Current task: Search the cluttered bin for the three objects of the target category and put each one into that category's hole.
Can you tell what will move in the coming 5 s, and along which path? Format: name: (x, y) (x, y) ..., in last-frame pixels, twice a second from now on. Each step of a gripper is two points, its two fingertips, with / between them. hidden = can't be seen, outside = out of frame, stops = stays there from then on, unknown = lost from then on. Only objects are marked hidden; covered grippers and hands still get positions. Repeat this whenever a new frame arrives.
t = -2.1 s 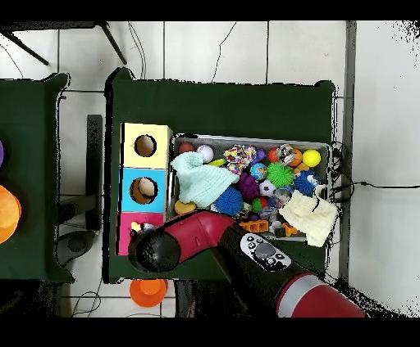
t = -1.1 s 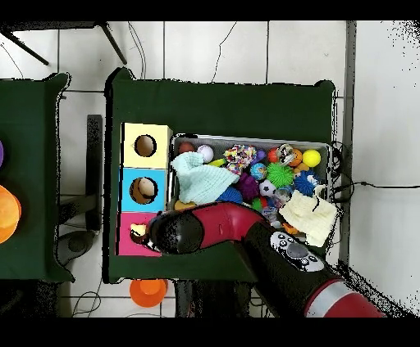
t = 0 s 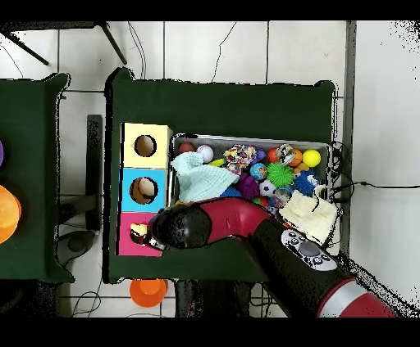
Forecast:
gripper: (153, 229)/(153, 229) (154, 220)/(154, 220) (151, 214)/(151, 214) (149, 207)/(149, 207) (139, 217)/(139, 217) (136, 224)/(136, 224) (138, 225)/(138, 225) (141, 229)/(141, 229) (144, 235)/(144, 235) (146, 228)/(146, 228) (145, 228)/(145, 228)

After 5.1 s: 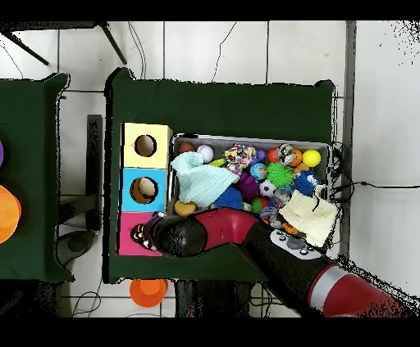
gripper: (145, 228)/(145, 228) (140, 236)/(140, 236) (141, 241)/(141, 241) (149, 239)/(149, 239) (162, 241)/(162, 241) (189, 224)/(189, 224) (216, 206)/(216, 206) (238, 185)/(238, 185) (254, 166)/(254, 166) (269, 143)/(269, 143) (279, 127)/(279, 127)

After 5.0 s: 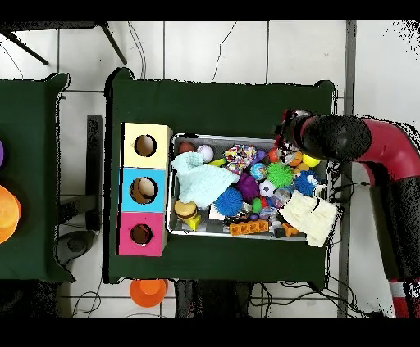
gripper: (279, 127)/(279, 127) (281, 123)/(281, 123) (279, 129)/(279, 129) (282, 130)/(282, 130) (291, 128)/(291, 128) (288, 137)/(288, 123) (290, 140)/(289, 126) (299, 145)/(298, 132) (301, 154)/(299, 140) (294, 163)/(293, 150) (296, 168)/(294, 156)

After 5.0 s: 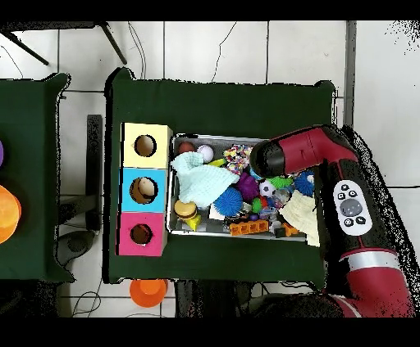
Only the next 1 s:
gripper: (297, 168)/(294, 156) (300, 165)/(298, 153) (306, 161)/(303, 149)

